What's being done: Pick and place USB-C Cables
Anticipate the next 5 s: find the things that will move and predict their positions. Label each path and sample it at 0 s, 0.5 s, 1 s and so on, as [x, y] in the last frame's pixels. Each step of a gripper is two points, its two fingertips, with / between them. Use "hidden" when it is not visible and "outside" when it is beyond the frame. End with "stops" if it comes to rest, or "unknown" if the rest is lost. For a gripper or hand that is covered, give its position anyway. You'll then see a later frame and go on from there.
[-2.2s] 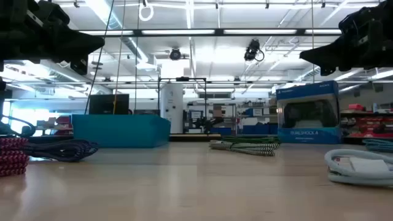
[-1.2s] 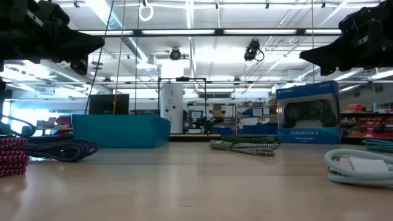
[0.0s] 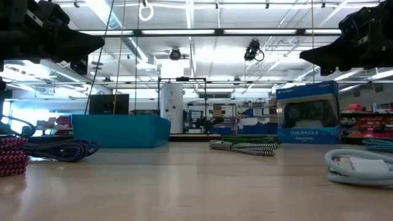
dark blue braided cable: [58, 150] [58, 150] [58, 150] [58, 150] [58, 150] [58, 150] [58, 150] [58, 150] [59, 150] [67, 138] [87, 111]
robot's left gripper: [104, 43]/[103, 42] [104, 36]/[103, 34] [109, 43]/[103, 33] [110, 57]/[99, 47] [67, 115]/[48, 111] [46, 128]/[14, 123] [46, 128]/[15, 123] [50, 127]/[20, 123] [47, 151]/[16, 153] [38, 160]/[11, 163] [36, 137]/[34, 137]
robot's right gripper: [300, 55]/[300, 56] [299, 51]/[299, 51] [303, 26]/[303, 26] [307, 16]/[306, 17] [302, 34]/[301, 35] stops

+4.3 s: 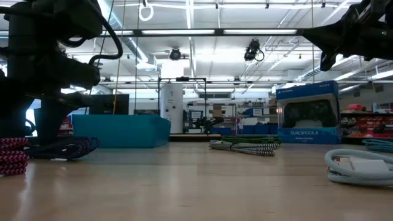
dark blue braided cable: [60, 149] [79, 121] [99, 94] [115, 90] [118, 106] hidden hidden hidden hidden hidden hidden
robot's left gripper: [43, 159]/[15, 163] [31, 147]/[28, 147] [72, 105]/[71, 105] [101, 93]/[101, 93] [105, 111]/[105, 111] [112, 111]/[106, 113] [109, 80]/[103, 74] [39, 83]/[25, 73] outside outside outside
robot's right gripper: [302, 33]/[302, 33] [303, 33]/[302, 33] [303, 32]/[302, 33] [303, 32]/[303, 32] [304, 31]/[304, 31] [305, 30]/[304, 31] [304, 37]/[303, 38] [304, 39]/[303, 40] [304, 36]/[304, 37] [305, 33]/[305, 34] [304, 42]/[304, 43]

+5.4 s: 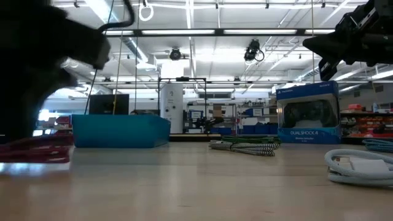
red braided cable: [33, 150] [39, 150] [45, 150] [51, 143] [68, 106] [114, 80] [130, 99] hidden hidden hidden hidden
teal plastic bin: [121, 131] [121, 131] [121, 131] [121, 131] [121, 131] [121, 131] [121, 131] [115, 131] stops
robot's left gripper: [22, 148]/[22, 148] [81, 81]/[80, 81] [65, 108]/[40, 102] [63, 155]/[45, 160] [81, 122]/[80, 122] [138, 71]/[138, 71] [143, 99]/[143, 99] [131, 122]/[130, 122] [153, 103]/[151, 102] [215, 68]/[216, 65] [215, 72]/[216, 68]
robot's right gripper: [303, 43]/[303, 44] [303, 43]/[303, 44] [301, 45]/[301, 45] [299, 43]/[298, 44] [300, 34]/[300, 34] [306, 23]/[306, 23] [307, 23]/[307, 23] [307, 23]/[307, 23] [303, 29]/[304, 31] [287, 47]/[289, 51] [257, 79]/[260, 80]

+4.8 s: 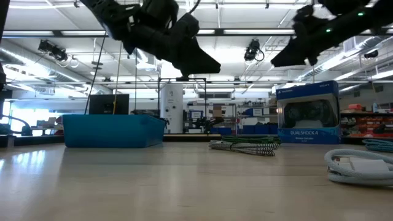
green braided cable: [251, 142] [251, 142] [250, 142] [246, 138] [203, 88] [186, 59] [190, 64] [192, 68] [189, 66] [188, 64] [182, 65]
robot's left gripper: [220, 71]/[220, 67] [209, 82]/[210, 80] [208, 82]/[208, 81] [207, 83]/[208, 81] [203, 92]/[203, 90] [199, 97]/[200, 94] [190, 86]/[191, 85] [165, 56]/[167, 60] [162, 41]/[166, 54] [164, 47]/[167, 56] [160, 57]/[161, 58]
robot's right gripper: [269, 64]/[272, 66] [254, 113]/[257, 113] [261, 144]/[264, 143] [259, 140]/[259, 140] [204, 86]/[204, 86] [188, 58]/[189, 58] [196, 71]/[196, 71] [199, 73]/[199, 74] [198, 73]/[199, 73] [197, 69]/[197, 70] [193, 64]/[193, 65]

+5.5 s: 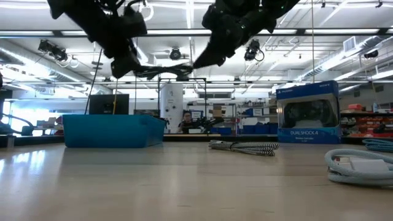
green braided cable: [163, 71] [135, 98] hidden hidden hidden hidden hidden hidden hidden hidden hidden
light blue braided cable: [381, 145] [381, 145] [381, 145] [381, 145] [381, 145] [381, 145] [381, 145] [381, 145] [374, 142] [343, 122] [279, 69]
robot's left gripper: [143, 69]/[143, 70] [113, 93]/[113, 93] [107, 103]/[110, 104] [123, 91]/[127, 94] [173, 47]/[170, 44] [191, 59]/[186, 58] [210, 92]/[203, 95] [215, 90]/[209, 93] [209, 101]/[203, 103] [220, 86]/[220, 83] [227, 64]/[230, 57]
robot's right gripper: [195, 64]/[194, 67] [203, 72]/[202, 74] [205, 73]/[204, 76] [207, 76]/[207, 80] [279, 102]/[279, 104] [368, 102]/[366, 102] [382, 118]/[388, 118] outside outside [330, 124]/[330, 124] [267, 62]/[267, 63]

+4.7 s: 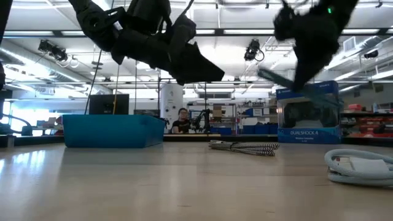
light blue braided cable: [300, 89] [265, 55] [254, 44] [251, 42] [246, 42] [238, 59] [214, 74] [180, 86] [145, 99] [134, 107] [132, 109]
robot's left gripper: [223, 78]/[225, 74] [229, 51]/[233, 40] [232, 32]/[236, 18] [234, 24]/[234, 23] [233, 26]/[234, 25] [233, 35]/[233, 34] [206, 56]/[207, 56] [165, 68]/[166, 68] [147, 84]/[148, 83] [132, 98]/[133, 98] [127, 106]/[134, 105]
robot's right gripper: [292, 89]/[292, 90] [259, 58]/[259, 58] [245, 47]/[245, 48] [243, 40]/[244, 43] [240, 40]/[241, 44] [243, 40]/[243, 45] [256, 33]/[256, 37] [240, 13]/[240, 18] [233, 1]/[233, 6] stops

